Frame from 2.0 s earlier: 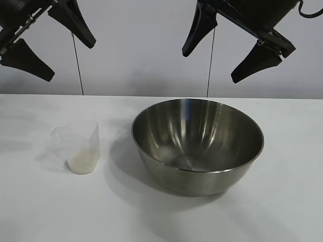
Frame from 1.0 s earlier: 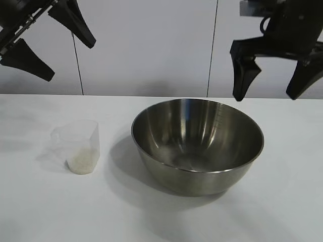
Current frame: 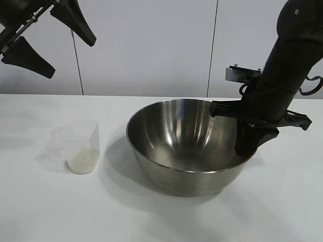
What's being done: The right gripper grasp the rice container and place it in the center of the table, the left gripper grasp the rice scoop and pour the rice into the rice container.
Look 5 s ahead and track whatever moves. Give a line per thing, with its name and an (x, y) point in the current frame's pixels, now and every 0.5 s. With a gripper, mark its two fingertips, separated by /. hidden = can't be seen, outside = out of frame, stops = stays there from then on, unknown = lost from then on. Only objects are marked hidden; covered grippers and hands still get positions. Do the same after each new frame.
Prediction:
stainless steel bowl: (192, 147) (183, 141) (175, 130) (161, 157) (159, 160) stops
robot's left gripper: (59, 74)/(85, 56) (59, 74)/(85, 56) (59, 74)/(85, 56) (59, 74)/(85, 56) (59, 74)/(85, 56) (59, 73)/(85, 55) (60, 71)/(85, 53) (60, 69)/(85, 54) (65, 61)/(88, 48) outside outside
robot's right gripper: (242, 158)/(243, 159) (237, 138)/(237, 139) (214, 143)/(215, 144) (211, 163)/(211, 163) (190, 134)/(216, 139) (259, 62)/(290, 62) outside outside stops

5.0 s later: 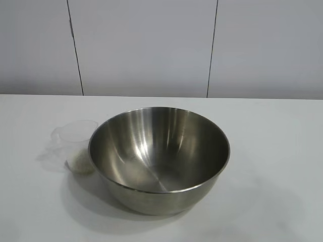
robot's left gripper: outside outside outside outside outside outside outside outside outside outside outside/(29, 103)

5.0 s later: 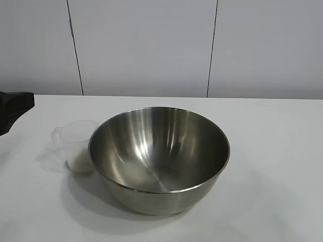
robot's left gripper: outside/(29, 103) (1, 98)/(31, 105) (18, 144)/(44, 152) (27, 149)/(52, 157) (36, 144)/(60, 151) (38, 138)/(63, 145) (39, 147)/(63, 155) (40, 148)/(64, 156) (43, 155)/(66, 162) (42, 145)/(67, 151) (42, 147)/(66, 149)

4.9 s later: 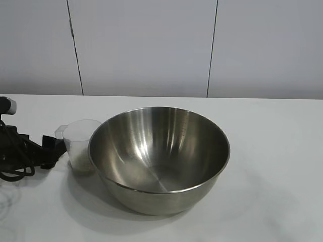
clear plastic rice scoop: (81, 145) (79, 145) (78, 145) (77, 145) (67, 142) (67, 117) (69, 76) (92, 69) (129, 90) (164, 111) (165, 97)
robot's left gripper: (42, 146)/(66, 150) (42, 145)/(67, 147) (44, 143)/(67, 144) (44, 142)/(67, 143) (56, 141)/(58, 142) (59, 124)/(59, 124) (61, 69)/(61, 69) (112, 35)/(112, 35) (161, 72)/(161, 73) (191, 88)/(191, 88) (200, 71)/(200, 71)

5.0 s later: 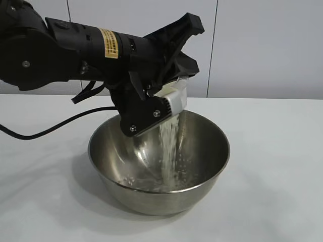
clear plastic rice scoop: (165, 97) (165, 90) (167, 85) (128, 53) (89, 21) (56, 64) (60, 124) (64, 157) (66, 162) (70, 162) (73, 163)
robot's left gripper: (200, 71)/(200, 71) (201, 68)/(201, 68) (197, 54)/(197, 54) (203, 15)/(203, 16) outside (34, 55)/(34, 56) (46, 118)/(46, 118) (55, 156)/(56, 156) (51, 164)/(59, 167) (17, 192)/(45, 205) outside/(25, 152)

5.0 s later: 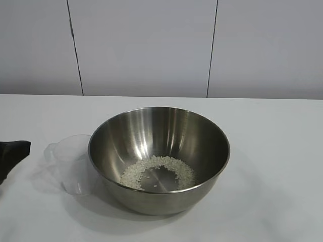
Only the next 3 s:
robot's left gripper: outside/(23, 150) (5, 53)/(36, 63) outside outside stops

